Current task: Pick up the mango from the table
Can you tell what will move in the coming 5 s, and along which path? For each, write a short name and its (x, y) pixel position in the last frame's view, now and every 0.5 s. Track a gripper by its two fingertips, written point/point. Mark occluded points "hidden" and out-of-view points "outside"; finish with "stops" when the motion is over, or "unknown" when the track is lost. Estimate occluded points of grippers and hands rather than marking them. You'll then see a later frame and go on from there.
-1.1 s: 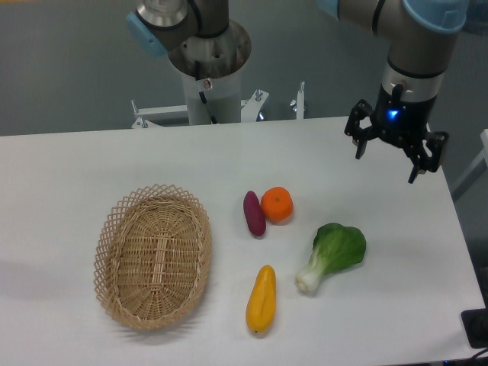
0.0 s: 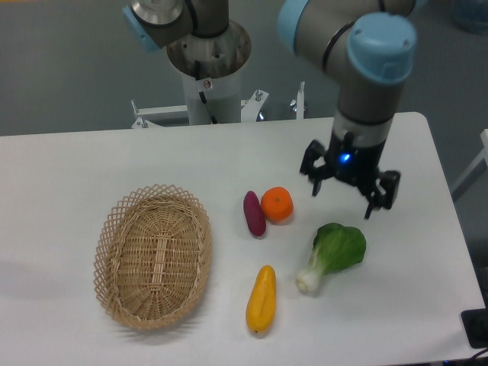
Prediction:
yellow mango: (262, 300) (262, 300) (262, 300) (262, 300) (262, 300) (262, 300) (262, 300) (267, 298) (283, 284) (305, 248) (322, 214)
gripper: (367, 213)/(319, 193) (316, 258)/(272, 239) (308, 295)/(263, 284) (293, 311)/(249, 302) (283, 315)/(241, 305) (282, 316)/(240, 306) (276, 315)/(247, 308) (280, 313)/(256, 308) (300, 304)/(275, 298) (318, 264)/(293, 256) (335, 225)/(310, 214)

